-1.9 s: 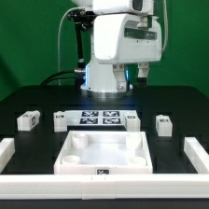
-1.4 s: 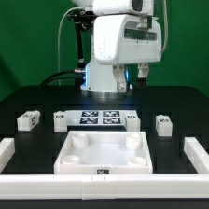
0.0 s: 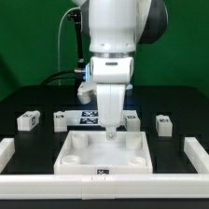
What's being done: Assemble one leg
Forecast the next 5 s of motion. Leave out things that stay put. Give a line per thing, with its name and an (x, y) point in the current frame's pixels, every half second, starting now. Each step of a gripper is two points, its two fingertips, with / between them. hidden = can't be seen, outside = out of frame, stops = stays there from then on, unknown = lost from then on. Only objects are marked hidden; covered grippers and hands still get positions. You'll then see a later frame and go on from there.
white square tabletop: (105, 153) (105, 153) (105, 153) (113, 154) (121, 154) (138, 157) (151, 158) stops
gripper: (111, 138)/(111, 126) (104, 149)/(105, 135) (105, 143)/(105, 140) (105, 142)/(105, 141) (105, 142)/(105, 141) (139, 145)/(139, 144) (143, 148)/(142, 142) (144, 152)/(140, 138) (144, 153)/(140, 138) (141, 129)/(142, 117) (137, 129)/(145, 118)

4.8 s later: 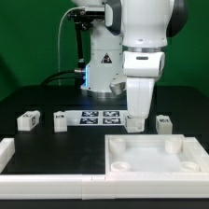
white table leg with tags: (164, 125) (164, 125) (164, 125) (164, 125) (164, 125) (164, 125) (164, 125) (165, 125) (166, 122) (167, 114) (167, 102)
gripper: (140, 129)/(142, 118) (132, 127)/(150, 118) (138, 120)/(166, 117) (145, 120)/(173, 117) (146, 113)/(173, 112) (151, 114)/(178, 113) (150, 122)/(177, 121) (155, 124)/(172, 123) (158, 124)/(170, 123) (157, 117)/(169, 117) (157, 95)/(169, 95)

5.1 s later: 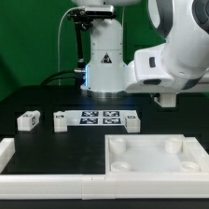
white square tabletop: (151, 158) (151, 158) (151, 158) (151, 158) (151, 158) (151, 158) (150, 158) (150, 157) (148, 157) (144, 158) (140, 158)
white table leg with tags: (167, 99) (170, 99) (172, 97) (176, 98) (192, 108) (192, 110) (192, 121) (192, 133) (191, 143) (185, 145) (180, 146)
gripper: (158, 97)/(170, 97) (161, 102)/(174, 101) (165, 99)/(179, 98) (167, 102)/(181, 100) (181, 112)/(197, 110) (181, 114)/(197, 112) (195, 124)/outside (187, 143)/(202, 140) (178, 151)/(194, 148) (168, 152)/(185, 150) (159, 154)/(194, 149)

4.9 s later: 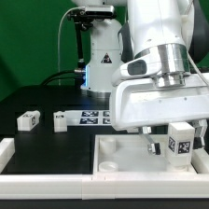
white square tabletop: (140, 158) (140, 158) (140, 158) (140, 158) (140, 158) (140, 158) (141, 158) (145, 158) (150, 158) stops
white table leg with tags: (180, 146) (180, 146) (180, 146) (180, 146) (180, 146) (180, 146) (180, 146) (181, 146) (185, 146) (189, 146) (190, 146)
gripper: (159, 154)/(194, 149) (158, 154)/(194, 149) (161, 141)/(198, 136) (166, 139)/(204, 132) (157, 145)/(195, 138) (161, 145)/(198, 138) (171, 143)/(188, 140) (170, 143)/(189, 142) (178, 142)/(193, 143) (188, 140)/(195, 144) (181, 139)/(204, 146)

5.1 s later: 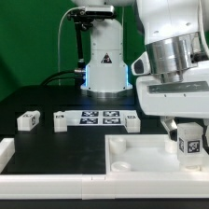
gripper: (178, 140)/(207, 145) (173, 144)/outside (174, 147)/outside (183, 145)/(200, 143) (181, 145)/(199, 144) (179, 145)/(195, 145) (185, 143)/(194, 146) (182, 143)/(199, 147) (174, 144)/outside (169, 142)/outside (180, 141)/(198, 140)

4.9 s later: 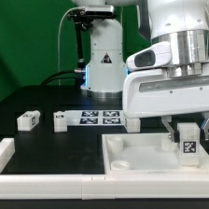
gripper: (177, 142)/(201, 139) (179, 141)/(198, 140) (177, 142)/(193, 142) (182, 140)/(191, 141) (178, 137)/(201, 138) (170, 141)/outside (171, 141)/outside (175, 141)/(205, 139) (181, 140)/(199, 139) (182, 140)/(199, 140) (187, 137)/(199, 139)

